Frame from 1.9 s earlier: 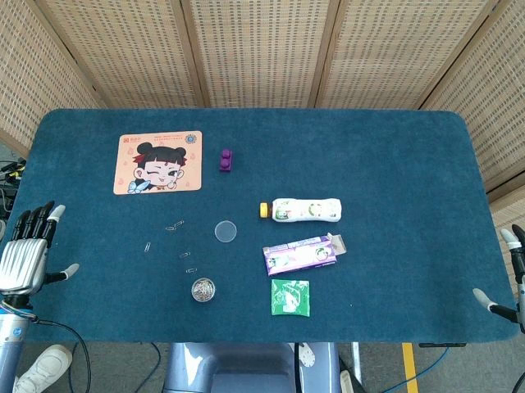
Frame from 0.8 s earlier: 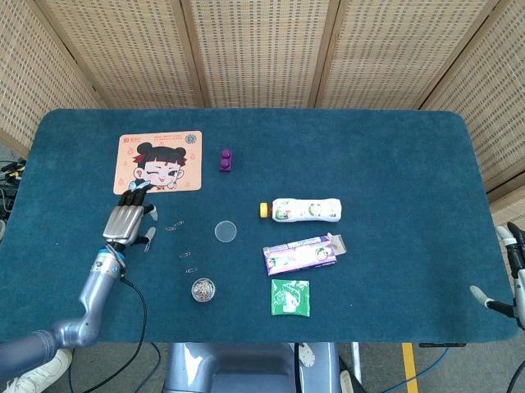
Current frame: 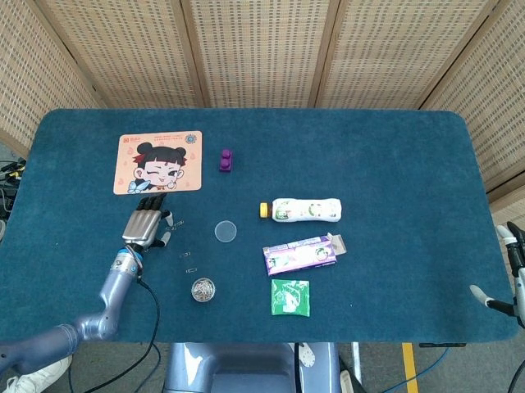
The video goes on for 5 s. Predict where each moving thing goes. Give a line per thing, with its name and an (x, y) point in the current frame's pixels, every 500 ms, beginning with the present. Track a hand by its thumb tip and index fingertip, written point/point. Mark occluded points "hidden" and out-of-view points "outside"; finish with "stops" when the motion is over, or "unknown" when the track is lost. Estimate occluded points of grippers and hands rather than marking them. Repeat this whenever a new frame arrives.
silver paper clip: (171, 228) (171, 228) (171, 228) (169, 229) (169, 227) (178, 248) (190, 279) (198, 290) (203, 290) stops
left robot hand: (169, 233)/(171, 225) (171, 232)/(173, 227) (171, 232)/(172, 228) (169, 231)/(170, 228) (169, 228)/(170, 225) (178, 249)/(180, 247) (190, 280)/(192, 277) (196, 292)/(199, 288) (200, 302)/(217, 278) (171, 270)/(181, 248) (149, 252)/(153, 237)

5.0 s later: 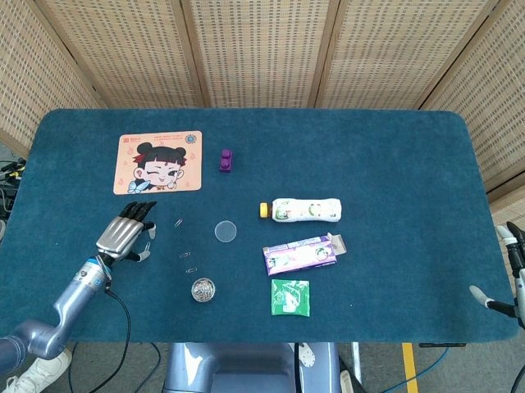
silver paper clip: (148, 246) (148, 246) (150, 246) (154, 247) (155, 247) (155, 247) (155, 247) (157, 248) (174, 259) (194, 282) (198, 290)
left robot hand: (149, 252)/(153, 237) (140, 248)/(142, 235) (147, 249)/(150, 236) (162, 250)/(164, 237) (154, 249)/(156, 238) (154, 250)/(155, 241) (155, 250)/(156, 245) (157, 250)/(157, 246) (173, 261)/(175, 257) (194, 284)/(196, 281) (196, 291)/(198, 288)

